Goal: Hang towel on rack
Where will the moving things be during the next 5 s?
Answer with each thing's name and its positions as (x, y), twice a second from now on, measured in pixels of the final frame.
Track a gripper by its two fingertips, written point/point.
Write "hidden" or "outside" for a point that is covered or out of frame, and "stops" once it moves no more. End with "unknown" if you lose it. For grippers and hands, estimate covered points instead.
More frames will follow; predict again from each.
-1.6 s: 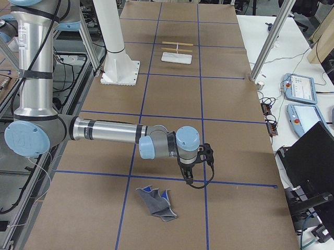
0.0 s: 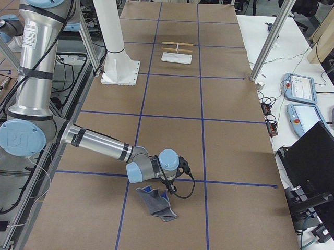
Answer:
gray towel with blue underside: (157, 203) (160, 199) (163, 196) (168, 186) (187, 146) (187, 100) (184, 72) (186, 62) (188, 56) (190, 51) (189, 50)
robot's left gripper: outside/(189, 2) outside/(189, 2) outside/(188, 3) (188, 1)/(188, 3) (193, 7)/(192, 9) (201, 14)/(201, 15) (204, 20)/(204, 19) (199, 33)/(199, 31) (195, 37)/(192, 34) (193, 39)/(188, 35) (192, 40)/(186, 36)
robot's right gripper: (163, 180)/(169, 191) (162, 185)/(166, 190) (167, 188)/(168, 188) (184, 170)/(184, 171) (194, 131)/(194, 132) (194, 84)/(194, 84) (192, 54)/(192, 54) (191, 39)/(191, 40) (193, 34)/(193, 34) stops

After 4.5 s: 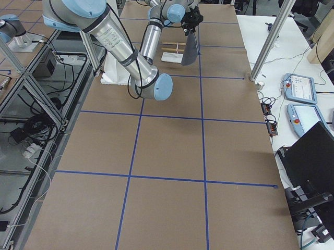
gray towel with blue underside: (190, 51) (189, 50) (188, 49) (186, 48) (185, 47) (185, 46) (185, 45) (185, 43) stops
robot's left gripper: (193, 39)/(188, 35) (192, 40)/(186, 36) (193, 40)/(185, 36) (194, 39)/(186, 36) (190, 40)/(182, 36) (188, 40)/(179, 36) (186, 42)/(178, 38) (184, 43)/(181, 42) (184, 44)/(182, 43) (183, 44)/(182, 44) (187, 40)/(187, 40)
robot's right gripper: (194, 32)/(194, 32) (194, 31)/(193, 31) (192, 31)/(192, 31) (191, 28)/(191, 28) (191, 27)/(191, 27) (190, 26)/(190, 26) (189, 24)/(189, 24) (189, 23)/(189, 23) (188, 20)/(188, 20) (189, 20)/(189, 20) (192, 21)/(186, 25)

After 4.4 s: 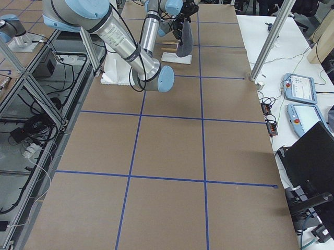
robot's left gripper: (183, 44)/(183, 44) (185, 42)/(185, 42) (186, 38)/(186, 38) (183, 32)/(183, 32) (185, 32)/(185, 31) (192, 28)/(192, 28) (189, 32)/(189, 32) (183, 35)/(184, 35) stops
robot's right gripper: (189, 20)/(188, 20) (191, 21)/(187, 24) (195, 21)/(184, 29) (198, 27)/(186, 35) (199, 38)/(188, 46) (200, 47)/(189, 55) (200, 50)/(189, 58) (200, 51)/(189, 59) (200, 51)/(189, 59) (199, 57)/(189, 65) (200, 61)/(190, 70)

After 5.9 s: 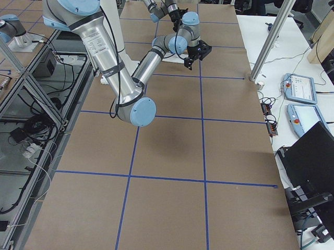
robot's left gripper: (181, 37)/(184, 34) (179, 35)/(184, 31) (183, 31)/(187, 26) (192, 22)/(193, 22) (198, 9)/(196, 15) (194, 3)/(192, 8) (190, 4)/(188, 8) outside/(187, 3) stops
robot's right gripper: (201, 61)/(191, 69) (202, 60)/(192, 69) (202, 59)/(192, 68) (203, 72)/(195, 82) (203, 94)/(200, 106) (202, 121)/(203, 135) (197, 141)/(200, 157) (194, 140)/(197, 156) (189, 144)/(192, 161) (183, 150)/(186, 167) (184, 148)/(189, 164)

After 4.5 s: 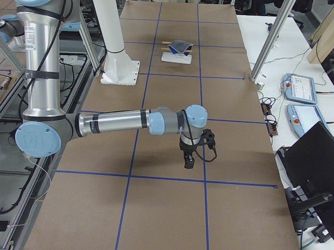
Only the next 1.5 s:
robot's right gripper: (183, 150)/(186, 167) (185, 148)/(189, 164) (184, 145)/(188, 161) (182, 142)/(186, 159)

